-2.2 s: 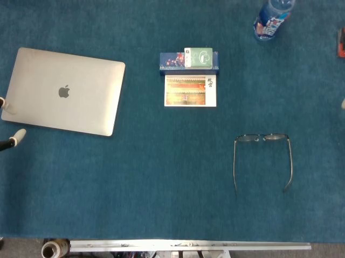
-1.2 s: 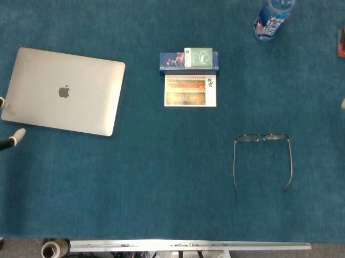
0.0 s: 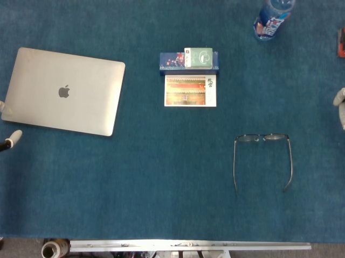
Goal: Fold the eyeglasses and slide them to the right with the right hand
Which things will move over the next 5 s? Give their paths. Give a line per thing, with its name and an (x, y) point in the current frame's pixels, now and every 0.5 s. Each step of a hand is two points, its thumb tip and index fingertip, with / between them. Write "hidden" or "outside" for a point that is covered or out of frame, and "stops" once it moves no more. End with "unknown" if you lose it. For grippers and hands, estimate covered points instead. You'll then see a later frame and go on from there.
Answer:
metal-framed eyeglasses: (263, 154) (263, 154) (263, 154) (263, 154) (263, 154) (263, 154) (263, 154) (263, 148) (263, 141) (262, 130) (263, 127)
left robot hand: (20, 132)/(11, 113) (18, 132)/(9, 114) (16, 134)/(6, 116) (13, 135)/(4, 118) (12, 137)/(3, 120) (10, 137)/(1, 120) (9, 138)/(1, 121) (10, 139)/(1, 121) (10, 139)/(2, 122) (14, 139)/(6, 122) (18, 139)/(10, 121)
right robot hand: (342, 105)/(335, 104) (322, 114)/(316, 94) (303, 126)/(295, 93) (291, 135)/(279, 102) (282, 139)/(268, 107) (277, 138)/(264, 108) (273, 138)/(260, 107) (272, 134)/(260, 103) (272, 130)/(261, 99) (276, 122)/(266, 90) (282, 113)/(274, 80)

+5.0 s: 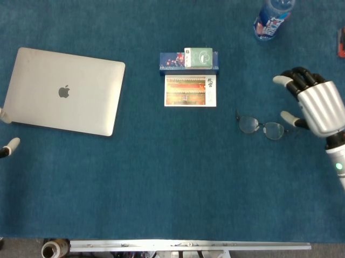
left robot hand: (18, 139)/(10, 121) (20, 139)/(12, 121) (20, 140)/(12, 122) (17, 141)/(9, 123) (16, 141)/(9, 123) (16, 142)/(9, 124) (15, 142)/(8, 124) (14, 142)/(7, 124) (14, 143)/(7, 125) (13, 144)/(6, 126) (12, 145)/(5, 127)
right robot hand: (282, 113)/(274, 80) (288, 116)/(281, 85) (306, 125)/(292, 103) (318, 125)/(302, 107) (322, 124)/(307, 107) (320, 122)/(306, 104) (312, 118)/(297, 101) (305, 117)/(291, 101) (296, 117)/(283, 99) (288, 116)/(279, 97) (285, 111)/(275, 92)

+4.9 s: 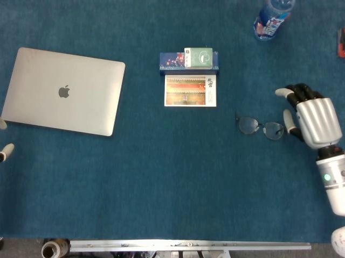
metal-framed eyeglasses: (261, 127) (260, 127) (260, 126) (260, 126) (260, 126) (260, 127) (260, 127) (260, 128) (264, 129) (270, 130) (277, 133)
right robot hand: (286, 111)/(276, 92) (281, 108)/(271, 89) (275, 105)/(265, 87) (272, 104)/(263, 87) (271, 105)/(262, 87) (273, 104)/(263, 86) (271, 106)/(261, 87) (265, 109)/(255, 91) (264, 111)/(254, 94) (267, 113)/(257, 96) (271, 116)/(261, 99)

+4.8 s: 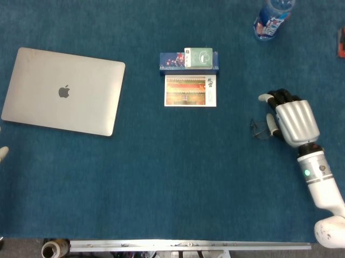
metal-framed eyeglasses: (274, 132) (281, 134) (285, 135) (287, 135) (287, 135) (287, 135) hidden (287, 135) stops
right robot hand: (269, 115)/(259, 98) (274, 118)/(265, 101) (277, 118)/(267, 102) (277, 115)/(267, 98) (283, 100)/(273, 81) (277, 95)/(265, 75) (258, 107)/(245, 88) (257, 115)/(244, 96) (268, 116)/(256, 97) (281, 117)/(270, 98) (294, 120)/(284, 101)

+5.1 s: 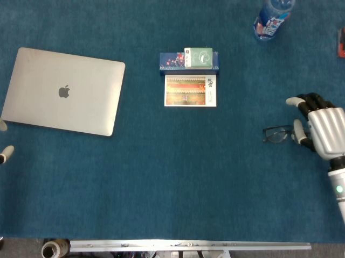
right robot hand: (296, 121)/(287, 102) (308, 122)/(299, 103) (316, 124)/(308, 105) (317, 126)/(310, 107) (315, 126)/(308, 108) (317, 128)/(309, 110) (320, 129)/(313, 112) (319, 128)/(311, 110) (322, 127)/(314, 109) (319, 122)/(310, 104) (302, 119)/(293, 102)

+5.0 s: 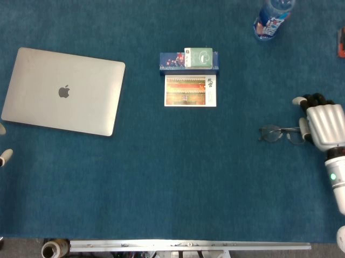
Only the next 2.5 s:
left robot hand: (11, 150)/(4, 133) (10, 151)/(3, 134) (10, 151)/(3, 133) (10, 151)/(3, 133) (12, 149)/(4, 131) (15, 142)/(6, 124)
right robot hand: (302, 119)/(293, 102) (300, 121)/(291, 104) (302, 123)/(293, 107) (304, 124)/(295, 108) (312, 121)/(303, 103) (331, 113)/(321, 93)

